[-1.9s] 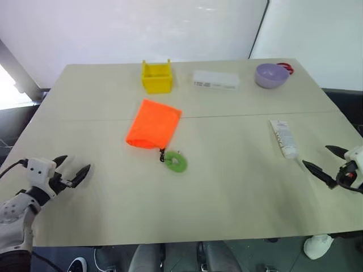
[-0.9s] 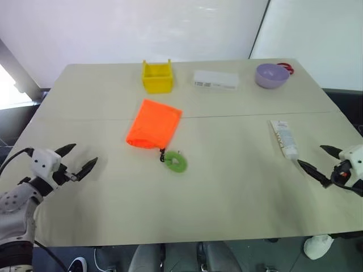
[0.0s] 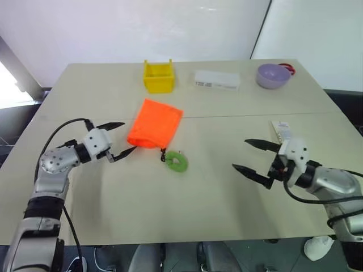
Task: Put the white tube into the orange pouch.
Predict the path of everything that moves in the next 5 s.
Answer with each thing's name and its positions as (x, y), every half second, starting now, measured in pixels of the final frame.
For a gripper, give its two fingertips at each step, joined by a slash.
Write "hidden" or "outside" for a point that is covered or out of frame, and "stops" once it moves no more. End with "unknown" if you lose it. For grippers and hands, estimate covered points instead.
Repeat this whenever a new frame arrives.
orange drawstring pouch: (154, 125) (155, 124) (155, 124) (156, 123) (159, 122) (161, 125) (151, 133) stops
left gripper: (125, 123)/(137, 146) (134, 121)/(144, 143) (137, 128)/(141, 139) (139, 128)/(139, 132) (145, 122)/(147, 127) (150, 122)/(154, 128) (128, 135)/(130, 140) (132, 138)/(133, 143) (129, 126)/(141, 146) (136, 127)/(138, 143) (143, 129)/(136, 139)
right gripper: (244, 141)/(232, 164) (241, 142)/(229, 166) (241, 141)/(229, 164) (241, 138)/(228, 161) (242, 133)/(227, 156) (248, 129)/(231, 150) (250, 128)/(233, 147) (249, 128)/(232, 148) (248, 129)/(231, 149) (251, 129)/(233, 148) (254, 129)/(235, 147)

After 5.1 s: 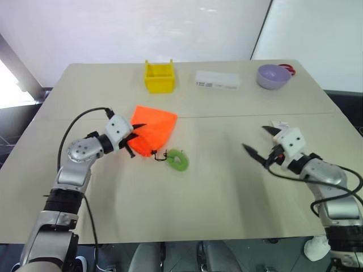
white tube: (284, 139) (284, 139) (286, 139) (285, 138) (240, 145) (234, 147) (235, 147) (234, 146) (181, 161) (159, 156) (163, 148)
left gripper: (147, 124)/(139, 135) (141, 133)/(134, 142) (142, 131)/(136, 141) (142, 131)/(136, 141) (141, 129)/(136, 139) (141, 129)/(135, 139) (142, 129)/(136, 139) (142, 132)/(136, 142) (149, 122)/(142, 133) (146, 127)/(141, 136) (151, 135)/(145, 143)
right gripper: (261, 126)/(242, 143) (292, 133)/(272, 140) (294, 135)/(279, 146) (290, 139)/(282, 146) (233, 148)/(221, 153) (237, 141)/(225, 150) (242, 149)/(233, 162) (237, 152)/(232, 160) (200, 165)/(191, 181) (178, 160)/(169, 174) (171, 150)/(163, 160)

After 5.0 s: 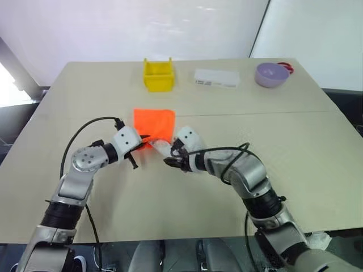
orange drawstring pouch: (153, 128) (150, 128) (145, 130) (147, 130) (144, 131) (143, 132) (143, 133) (144, 134) stops
white tube: (163, 148) (161, 135) (154, 136) (158, 141) hidden hidden hidden (148, 139) stops
left gripper: (151, 135)/(145, 143) (154, 137)/(159, 139) (155, 135)/(159, 138) (151, 137)/(157, 139) (153, 138)/(157, 141) (152, 140)/(156, 143) (150, 141)/(154, 143) (146, 142)/(153, 144) (142, 143)/(148, 145) (143, 142)/(149, 144) (145, 141)/(151, 143)
right gripper: (171, 150)/(163, 160) (167, 130)/(164, 143) (161, 136)/(159, 147) (167, 145)/(164, 152) (154, 143)/(153, 149) (149, 143)/(148, 148) (160, 140)/(155, 151) (180, 136)/(169, 155) (189, 137)/(180, 154) (180, 141)/(175, 152) (182, 141)/(179, 148)

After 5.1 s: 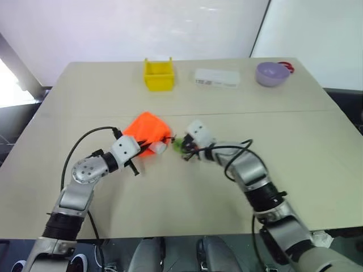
green ring: (182, 146) (200, 108) (191, 98) (188, 95) (185, 96) (184, 97) (183, 97) (183, 97) (191, 86) (214, 63) (229, 62)
left gripper: (146, 141)/(152, 143) (149, 139)/(153, 143) (149, 132)/(157, 140) (148, 113)/(168, 127) (162, 118)/(183, 128) (168, 119)/(185, 126) (173, 119)/(185, 124) (176, 122)/(180, 123) (170, 135)/(173, 137) (162, 136)/(166, 139) (164, 133)/(169, 137)
right gripper: (184, 141)/(181, 147) (203, 103)/(200, 107) (195, 93)/(191, 96) (192, 90)/(188, 93) (190, 90)/(186, 93) (188, 90)/(184, 94) (187, 91)/(183, 94) (187, 91)/(183, 94) (195, 79)/(191, 83) (219, 57)/(216, 60) (234, 56)/(231, 59)

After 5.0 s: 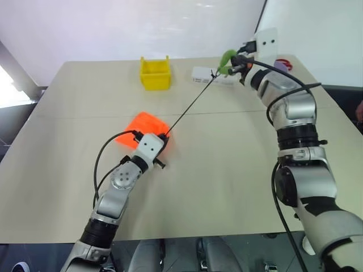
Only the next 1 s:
green ring: (229, 62) (226, 120) (204, 136)
left gripper: (164, 133)/(169, 137) (150, 122)/(154, 126) (148, 124)/(167, 138)
right gripper: (234, 56)/(231, 59) (230, 113)/(226, 117) (231, 121)/(213, 133)

